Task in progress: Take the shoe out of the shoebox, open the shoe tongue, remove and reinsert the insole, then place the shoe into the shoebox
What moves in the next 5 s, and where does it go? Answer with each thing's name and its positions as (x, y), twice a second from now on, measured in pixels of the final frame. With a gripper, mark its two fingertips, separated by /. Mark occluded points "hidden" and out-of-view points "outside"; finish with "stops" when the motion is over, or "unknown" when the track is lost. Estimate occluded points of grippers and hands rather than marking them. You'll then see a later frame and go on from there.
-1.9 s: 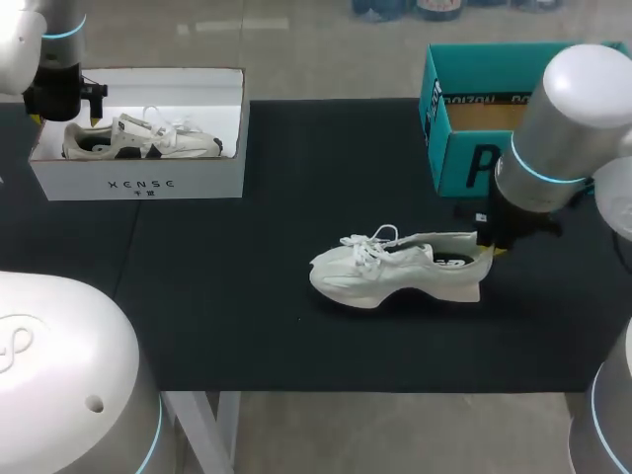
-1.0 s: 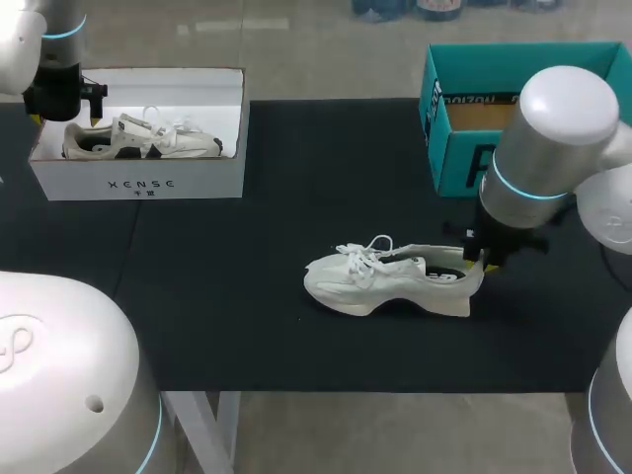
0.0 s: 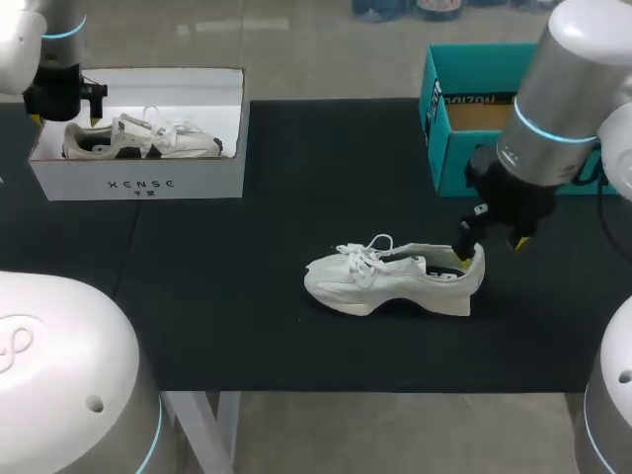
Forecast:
robot's right gripper: (463, 264)/(508, 247) (467, 268)/(502, 241) (466, 267)/(501, 240) (477, 277)/(496, 237) (508, 293)/(500, 245) (525, 282)/(515, 236) (536, 285)/(527, 243) (532, 291)/(521, 248) (528, 299)/(518, 257) (505, 299)/(493, 258) (492, 305)/(482, 265)

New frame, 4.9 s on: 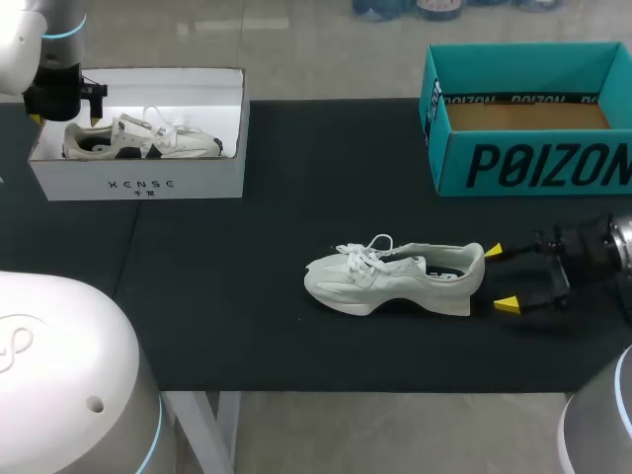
robot's left gripper: (89, 123)/(42, 120) (89, 123)/(42, 120) (89, 123)/(42, 120) (89, 123)/(42, 120) (89, 123)/(42, 120) (89, 123)/(42, 120) (89, 123)/(42, 120) (89, 123)/(42, 120) (110, 120)/(62, 119) (144, 137)/(94, 141) (168, 169)/(120, 183)
robot's right gripper: (494, 305)/(484, 264) (475, 312)/(467, 270) (466, 307)/(458, 266) (464, 301)/(456, 260) (461, 308)/(453, 268) (454, 309)/(446, 269) stops

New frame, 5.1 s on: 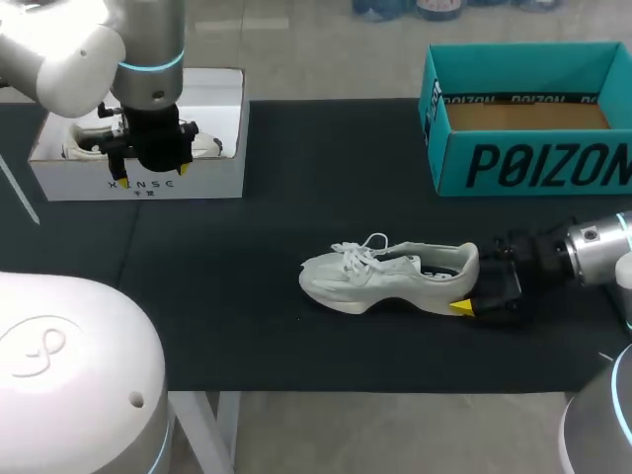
robot's left gripper: (174, 172)/(126, 184) (176, 172)/(129, 184) (179, 172)/(133, 188) (186, 200)/(155, 232) (178, 206)/(170, 244) (177, 205)/(173, 243) (178, 221)/(201, 256) (181, 238)/(223, 257) (180, 239)/(224, 256) (222, 245)/(271, 251) (285, 237)/(332, 248)

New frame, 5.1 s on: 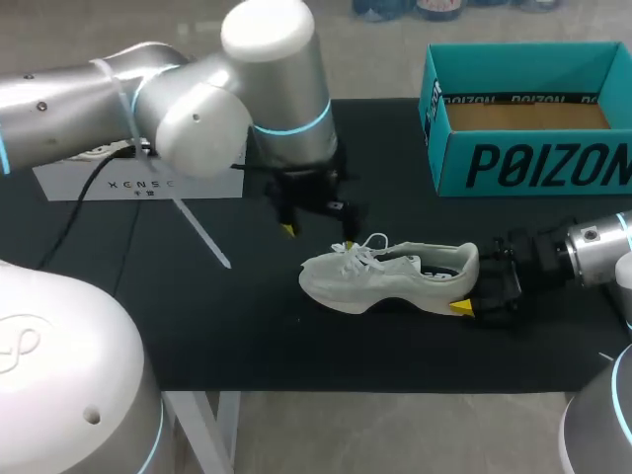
robot's left gripper: (300, 233)/(347, 245) (347, 227)/(395, 239) (364, 239)/(413, 249) (360, 242)/(411, 251) (380, 256)/(429, 267) (379, 260)/(421, 267) (387, 257)/(393, 258) (359, 242)/(361, 242) (342, 244)/(369, 243) (354, 252)/(395, 251) (371, 250)/(374, 250)

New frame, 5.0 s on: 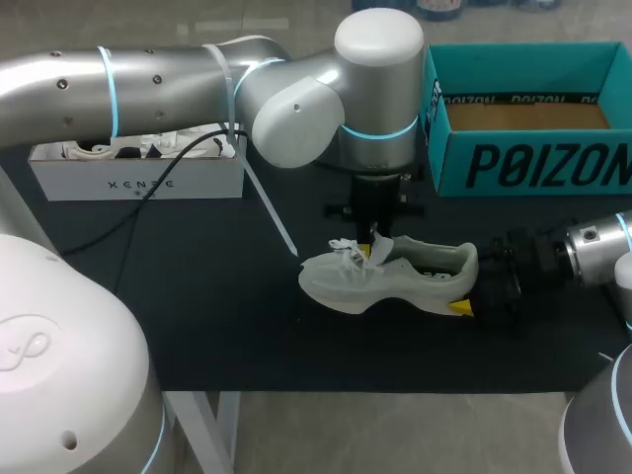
robot's left gripper: (372, 251)/(377, 251) (341, 245)/(347, 245) (319, 245)/(362, 243) (332, 221)/(381, 229) (340, 226)/(379, 254) (349, 222)/(365, 263) (368, 201)/(374, 242) (403, 223)/(403, 232) (426, 250)/(426, 250) (421, 271)/(421, 271) (415, 286)/(415, 286)

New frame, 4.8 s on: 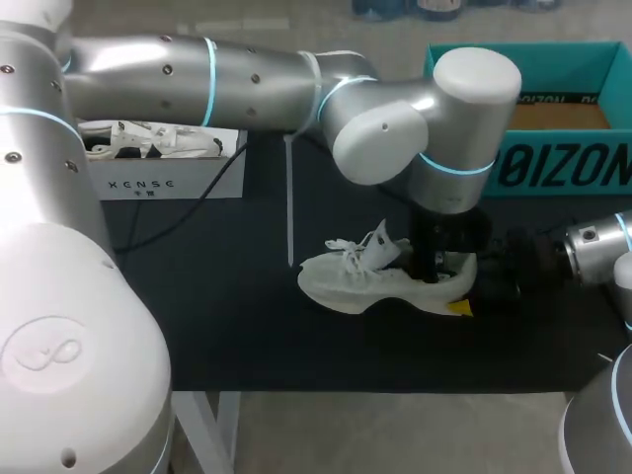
robot's left gripper: (416, 283)/(416, 283) (416, 284)/(417, 289) (416, 279)/(417, 292) (416, 286)/(416, 294) (410, 286)/(410, 287) (410, 285)/(410, 287) (409, 278)/(409, 279) (408, 270)/(409, 272) (417, 273)/(417, 275) (438, 267)/(438, 268) (443, 259)/(445, 279)

